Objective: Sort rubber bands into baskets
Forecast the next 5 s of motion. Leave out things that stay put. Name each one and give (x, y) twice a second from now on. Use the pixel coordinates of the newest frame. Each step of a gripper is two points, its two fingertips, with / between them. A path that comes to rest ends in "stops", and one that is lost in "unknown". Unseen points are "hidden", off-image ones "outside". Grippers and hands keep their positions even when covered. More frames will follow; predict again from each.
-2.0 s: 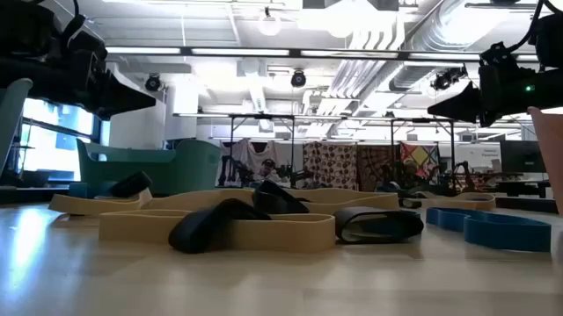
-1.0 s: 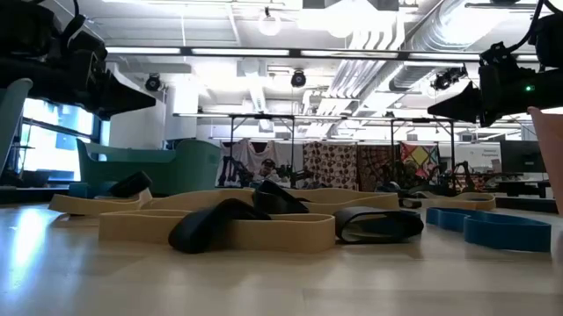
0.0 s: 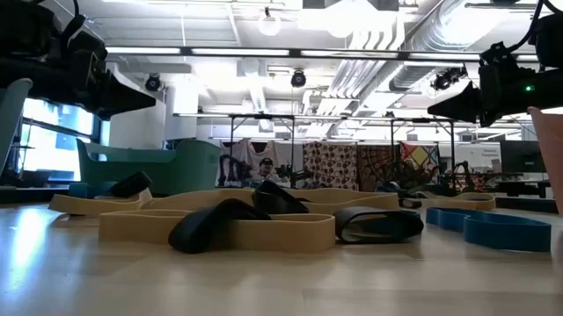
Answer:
robot's right gripper: (429, 112)/(429, 112) (430, 76)/(430, 76) (416, 104)/(416, 104) (428, 141)/(428, 141) (428, 169)/(436, 171) (447, 198)/(455, 198) (444, 211)/(451, 209) stops

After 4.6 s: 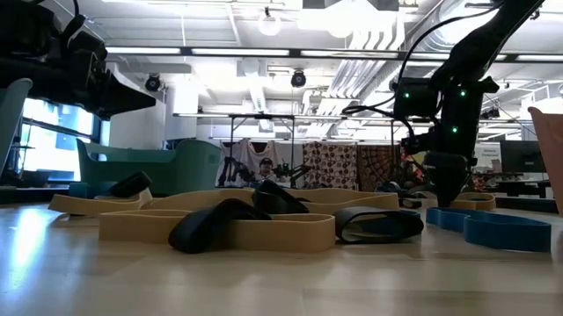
tan rubber band: (442, 204) (442, 202) (442, 200) (427, 181) (383, 142) (321, 127) (256, 118) (207, 94) (192, 127) (195, 150) hidden
robot's right gripper: (445, 215)/(449, 212) (446, 215)/(449, 212) (447, 215)/(447, 215) (429, 166)/(429, 166) (369, 107)/(369, 107) (304, 91)/(304, 91) (245, 77)/(245, 77) (197, 54)/(197, 54) (180, 87)/(180, 87) (190, 114)/(190, 114) (192, 136)/(192, 136)

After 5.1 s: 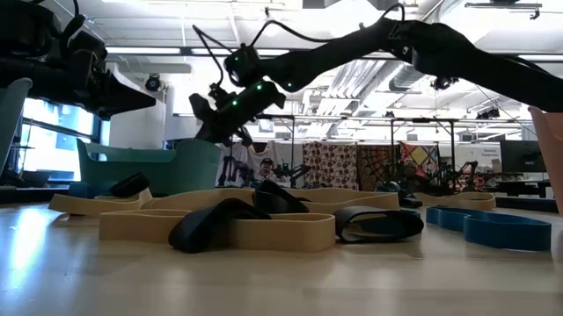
robot's left gripper: (155, 102)/(155, 102) (155, 102)/(155, 102) (155, 102)/(155, 102) (155, 102)/(155, 102) (155, 101)/(155, 101) (155, 101)/(155, 101) (156, 94)/(156, 94) (157, 95)/(157, 95) (180, 86)/(180, 86) (231, 104)/(231, 104) (265, 141)/(265, 141)
robot's right gripper: (194, 141)/(194, 141) (192, 141)/(196, 143) (186, 116)/(198, 122) (191, 109)/(195, 112) (187, 102)/(187, 102) (208, 95)/(208, 95) (270, 91)/(270, 91) (301, 104)/(301, 104) (302, 99)/(302, 99) (313, 94)/(313, 94) (336, 96)/(336, 96)

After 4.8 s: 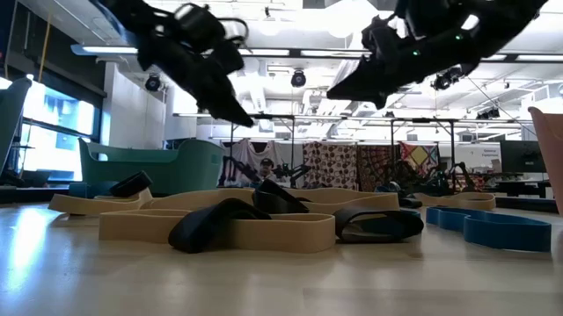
blue rubber band: (263, 192) (263, 192) hidden hidden hidden (269, 149) (240, 94) (137, 47) hidden hidden hidden
robot's left gripper: (253, 126)/(253, 126) (271, 161)/(271, 162) (273, 179)/(273, 183) (265, 191)/(264, 196) (267, 182)/(267, 182) (264, 112)/(264, 112) (238, 55)/(238, 55) outside outside outside outside
robot's right gripper: (328, 96)/(328, 96) (338, 94)/(338, 94) stops

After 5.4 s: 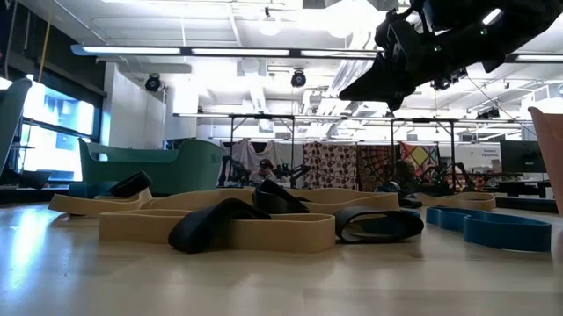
robot's left gripper: outside outside outside outside (79, 42)/(79, 42) (189, 72)/(189, 72) (234, 86)/(234, 86) (249, 103)/(249, 103) (253, 111)/(253, 111) (254, 107)/(254, 107) (254, 104)/(254, 104)
robot's right gripper: (339, 97)/(339, 97) (340, 97)/(340, 97) (340, 97)/(340, 97) (340, 97)/(340, 97) (338, 95)/(338, 95) (330, 81)/(330, 81) (332, 91)/(332, 93) (322, 123)/(327, 130) (311, 123)/(313, 136) (345, 175)/(347, 188) (363, 202)/(364, 205)

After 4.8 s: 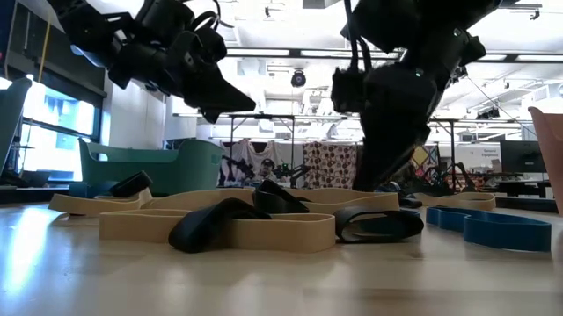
black rubber band: (380, 222) (380, 222) (387, 221) (393, 127) (503, 63) hidden hidden hidden hidden hidden hidden
robot's left gripper: (254, 105)/(254, 105) (254, 103)/(254, 103) (254, 103)/(254, 103) (258, 94)/(258, 94) stops
robot's right gripper: (355, 198)/(358, 201) (365, 203)/(365, 205) (363, 218)/(362, 218) (350, 134)/(350, 134) (483, 75)/(483, 75) outside outside outside outside (480, 104)/(480, 104) (504, 130)/(504, 130)

